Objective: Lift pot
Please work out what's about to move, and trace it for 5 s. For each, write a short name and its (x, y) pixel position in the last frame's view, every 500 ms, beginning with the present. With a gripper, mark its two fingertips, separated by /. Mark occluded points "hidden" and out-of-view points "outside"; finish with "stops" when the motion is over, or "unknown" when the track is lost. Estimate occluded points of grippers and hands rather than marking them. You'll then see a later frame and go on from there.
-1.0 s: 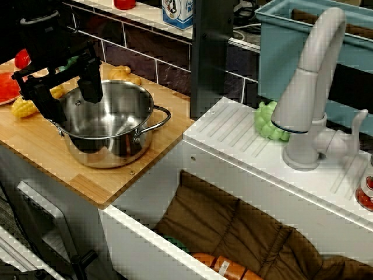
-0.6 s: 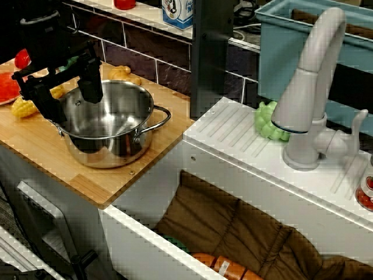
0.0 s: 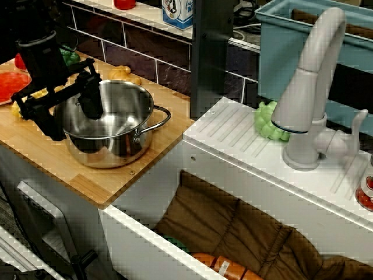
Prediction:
stainless steel pot: (108, 123) (108, 123) (111, 120) (113, 116) (111, 115) (109, 114) (105, 72) (95, 29) (72, 19) (48, 8) (34, 2)
black robot gripper: (60, 138)/(95, 117) (60, 162)/(93, 139) (62, 175)/(93, 150) (63, 170)/(90, 148) (65, 158)/(83, 143) (66, 146)/(75, 139) (61, 100)/(68, 94) (55, 56)/(62, 51) outside outside outside

